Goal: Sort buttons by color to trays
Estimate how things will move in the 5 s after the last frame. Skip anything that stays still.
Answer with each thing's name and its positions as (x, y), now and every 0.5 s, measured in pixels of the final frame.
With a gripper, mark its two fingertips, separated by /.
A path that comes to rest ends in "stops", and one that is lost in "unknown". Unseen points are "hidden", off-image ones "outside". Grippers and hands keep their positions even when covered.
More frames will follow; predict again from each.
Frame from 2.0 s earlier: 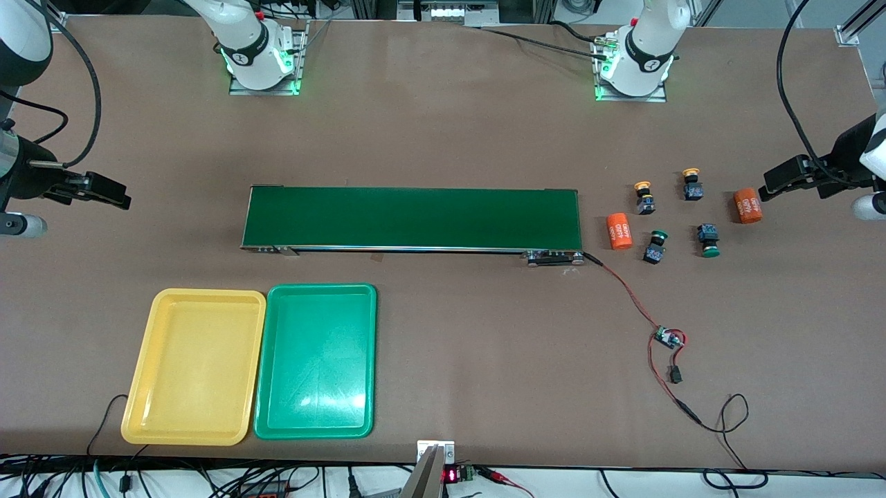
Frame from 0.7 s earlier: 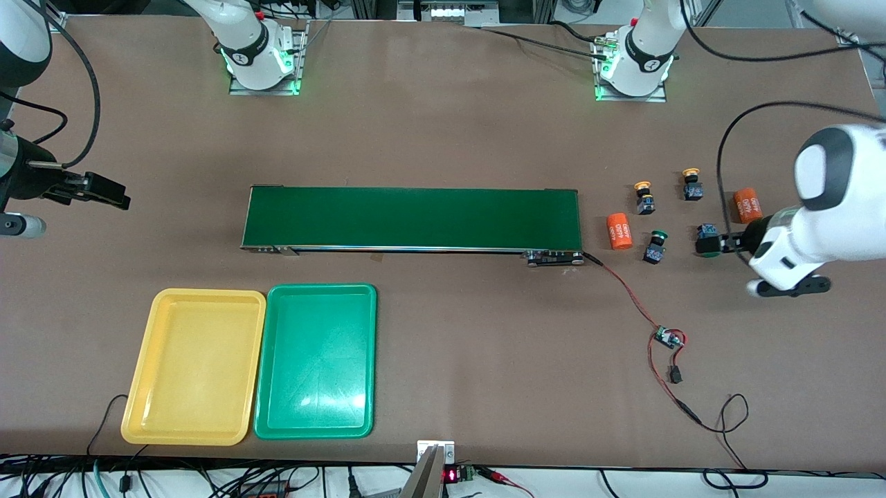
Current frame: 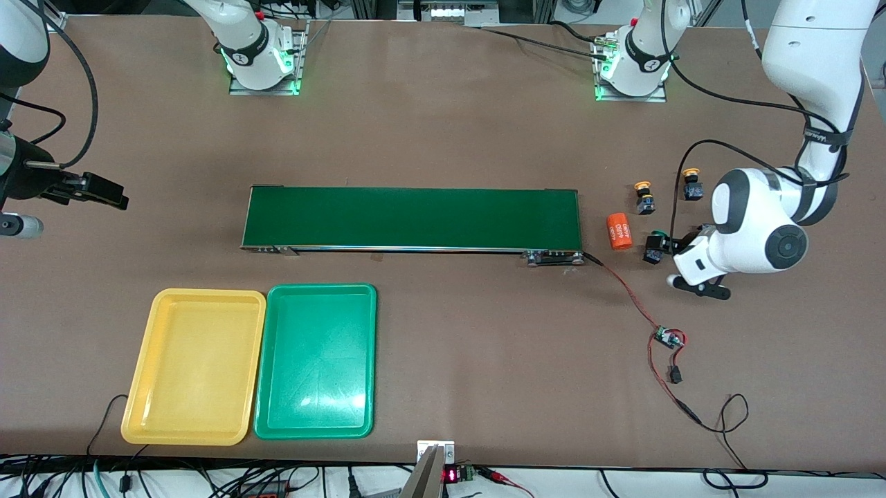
green push button: (655, 246) (655, 246) (655, 246) (663, 249) (665, 249) (590, 221) (569, 219) (554, 220) (539, 221) (531, 221) (522, 221)
robot's left gripper: (648, 246)/(683, 255) (645, 244)/(676, 258) (640, 241)/(670, 255) (654, 250)/(668, 257) (659, 254)/(674, 261) (583, 227)/(599, 231) (550, 222)/(566, 226) (539, 220)/(561, 226) (597, 246)/(634, 247) (693, 257)/(730, 252) (705, 239)/(739, 234)

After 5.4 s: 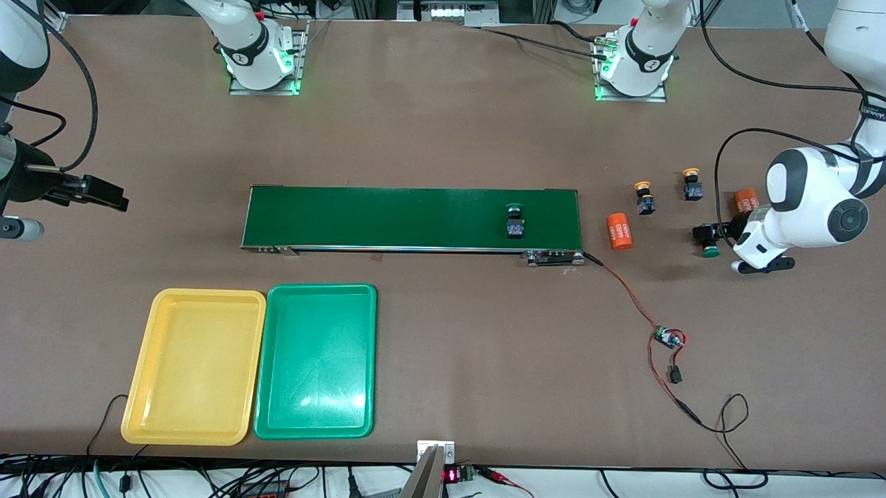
green push button: (515, 221) (507, 221) (499, 221) (490, 221) (482, 221) (474, 221) (466, 221) (457, 221) (448, 221) (440, 221) (432, 221)
green push button: (709, 239) (711, 240) (713, 240) (699, 238) (615, 213) (552, 199) (541, 206) (536, 211) (528, 212) (519, 212) (511, 212)
robot's left gripper: (695, 233)/(728, 229) (693, 235)/(727, 232) (703, 234)/(718, 234) (686, 230)/(703, 231) (605, 211)/(621, 214) (543, 200)/(558, 202) (533, 205)/(550, 205) (538, 221)/(574, 220) (601, 229)/(638, 231) stops
robot's right gripper: (72, 201)/(124, 206) (72, 201)/(124, 206) (80, 205)/(131, 210) (87, 204)/(138, 208) (114, 193)/(163, 195) (156, 174)/(203, 178) (220, 153)/(262, 159) (269, 165)/(311, 167) (283, 166)/(324, 168) (294, 168)/(335, 168) (316, 171)/(356, 171)

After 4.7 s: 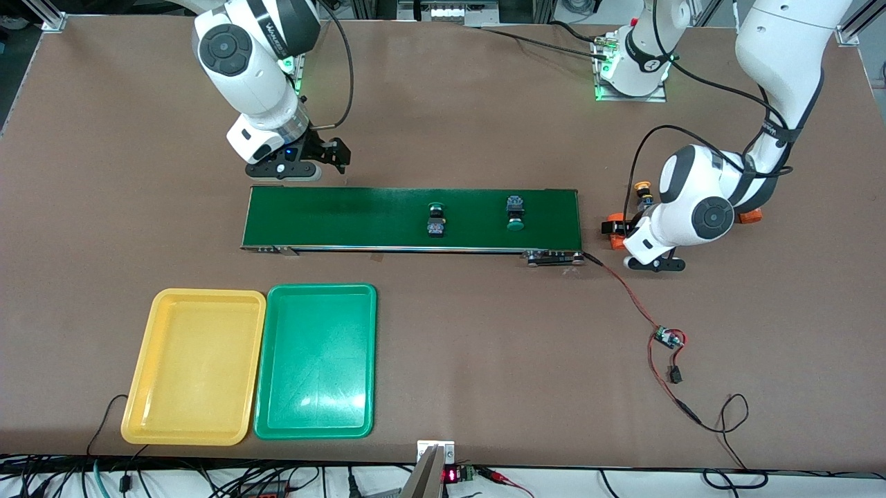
green push button: (436, 221) (428, 220) (420, 220) (411, 220) (403, 220) (395, 220) (387, 220) (379, 227) (368, 241) (324, 293) (296, 315)
green push button: (515, 212) (507, 212) (499, 212) (490, 212) (481, 212) (473, 212) (465, 212) (456, 212) (448, 212) (440, 212) (430, 212)
orange cylinder: (619, 231) (619, 231) (622, 238) (578, 228) (554, 218) (542, 210) (536, 210) (528, 214) (520, 219) (512, 219) (502, 219)
robot's left gripper: (607, 230)/(641, 231) (610, 229)/(630, 230) (614, 238)/(633, 240) (573, 219)/(591, 229) (559, 209)/(568, 226) (545, 204)/(546, 222) (539, 198)/(540, 220) (564, 209)/(571, 244) (629, 228)/(652, 262) (652, 232)/(687, 249) (638, 217)/(672, 220)
robot's right gripper: (300, 170)/(340, 170) (326, 178)/(367, 177) (332, 190)/(373, 189) (345, 211)/(384, 211) (355, 222)/(393, 223) (358, 220)/(396, 222) (365, 218)/(400, 220) (364, 228)/(380, 229) (358, 253)/(375, 253) (300, 313)/(317, 311) (288, 323)/(304, 321)

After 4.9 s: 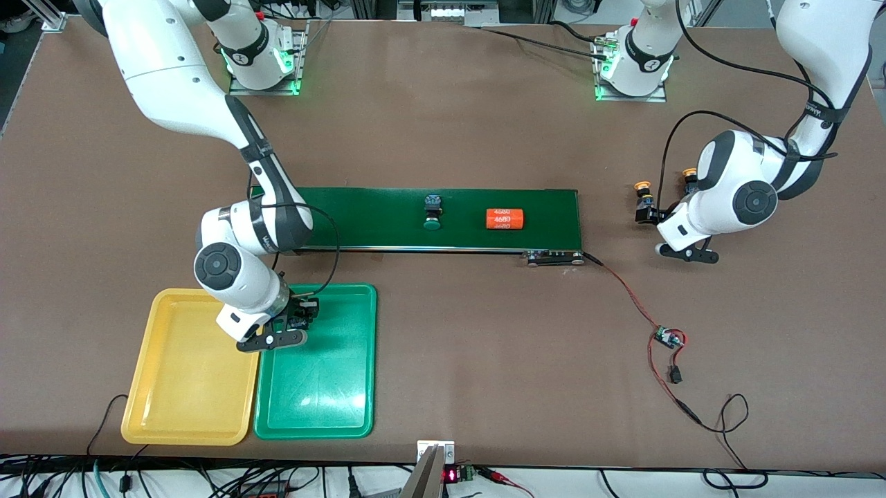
green push button: (432, 212) (424, 212) (415, 212) (407, 212) (398, 212) (389, 212) (382, 212) hidden hidden (354, 235) (332, 277)
orange cylinder: (504, 219) (496, 219) (487, 219) (479, 219) (470, 219) (460, 219) (452, 219) (444, 219) (435, 219) (426, 217) (418, 217)
yellow push button: (644, 198) (644, 198) (644, 198) (642, 199) (629, 208) (578, 209) (542, 212) (534, 218) (527, 218) (518, 219) (510, 219)
robot's left gripper: (640, 220)/(675, 225) (636, 209)/(669, 211) (629, 199)/(659, 200) (633, 200)/(645, 201) (637, 212)/(650, 214) (559, 209)/(572, 212) (532, 216)/(544, 218) (525, 219)/(556, 223) (615, 241)/(649, 236) (681, 226)/(713, 220) (678, 200)/(711, 197)
robot's right gripper: (291, 322)/(308, 319) (275, 328)/(293, 325) (268, 329)/(300, 324) (261, 323)/(301, 317) (252, 293)/(295, 288) (313, 229)/(354, 232) (357, 219)/(396, 220) (356, 224)/(393, 225) (357, 227)/(376, 229) (346, 242)/(362, 243) (314, 291)/(333, 291)

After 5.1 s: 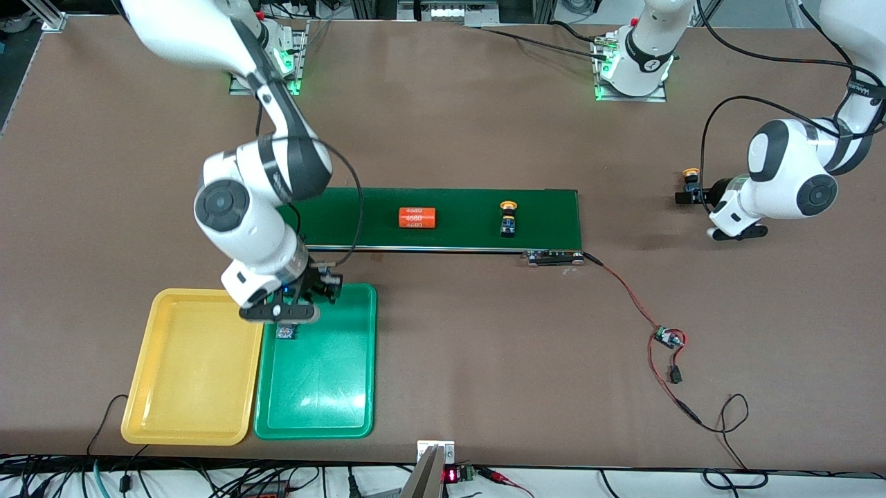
green push button: (327, 286) (331, 306) (335, 326) (336, 334) stops
orange cylinder: (417, 217) (409, 217) (402, 217) (394, 217) (386, 217) (378, 217) (370, 217) (362, 217) (354, 217) (346, 217) (337, 217)
yellow push button: (508, 219) (501, 219) (493, 219) (485, 219) (477, 218) (469, 218) (461, 218) (453, 217) (445, 217) (436, 217) (427, 217)
yellow push button: (692, 184) (692, 184) (692, 184) (701, 199) (697, 218) (640, 216) (584, 214) (539, 214) (532, 216) (524, 218) (515, 219)
robot's left gripper: (677, 197)/(710, 194) (671, 187)/(704, 186) (678, 185)/(706, 184) (689, 185)/(703, 186) (694, 224)/(711, 227) (605, 225)/(622, 230) (550, 213)/(566, 215) (532, 215)/(547, 216) (540, 230)/(576, 230) (661, 236)/(698, 226) (746, 207)/(782, 200)
robot's right gripper: (313, 302)/(331, 302) (310, 347)/(328, 347) (318, 344)/(344, 343) (308, 338)/(346, 336) (275, 287)/(317, 286) (259, 219)/(300, 217) (257, 183)/(298, 183) (297, 177)/(336, 179) (335, 181)/(374, 182) (366, 193)/(404, 194) (383, 203)/(420, 207)

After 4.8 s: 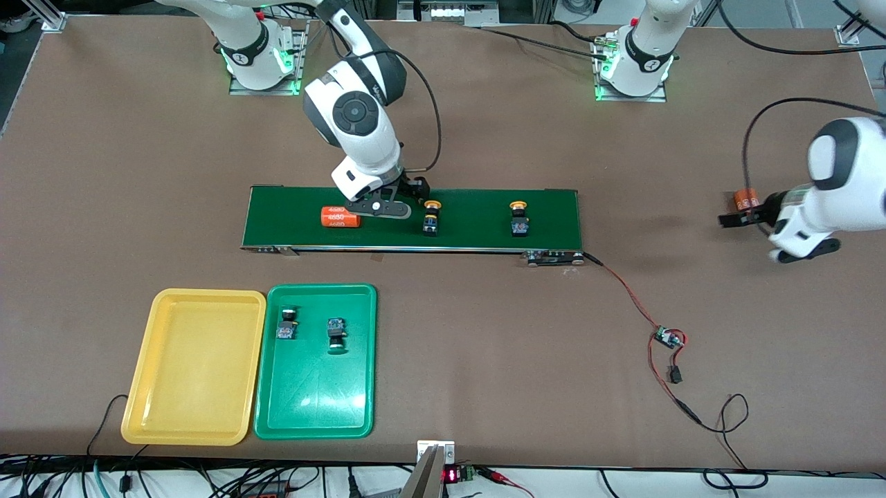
orange cylinder: (341, 217) (331, 217) (322, 217) (314, 216) (306, 216) (298, 216) (291, 216) (283, 216) (274, 216) (265, 216) (258, 215)
yellow push button: (431, 217) (422, 217) (414, 217) (406, 217) (398, 217) (391, 218) (333, 238) (236, 274) (172, 306) (173, 320) (174, 323)
yellow push button: (519, 219) (510, 219) (502, 219) (493, 219) (485, 219) (477, 218) (469, 217) (461, 217) (453, 217) (445, 217) (437, 217)
orange cylinder: (748, 206) (748, 206) (748, 206) (748, 206) (749, 206) (722, 228) (642, 234) (569, 219) (537, 207) (526, 206) (517, 211)
robot's left gripper: (722, 219)/(759, 210) (749, 200)/(786, 195) (736, 201)/(770, 197) (734, 201)/(767, 198) (737, 200)/(754, 199) (724, 219)/(743, 223) (653, 232)/(670, 245) (564, 208)/(573, 226) (539, 196)/(541, 215) (546, 200)/(551, 232) (600, 228)/(623, 263)
robot's right gripper: (379, 198)/(417, 201) (383, 205)/(420, 210) (380, 212)/(418, 214) (377, 215)/(414, 217) (384, 225)/(404, 225) (385, 229)/(399, 230) (337, 250)/(352, 250) (218, 288)/(234, 285) (154, 323)/(170, 318) (167, 335)/(181, 330) (155, 339)/(191, 328)

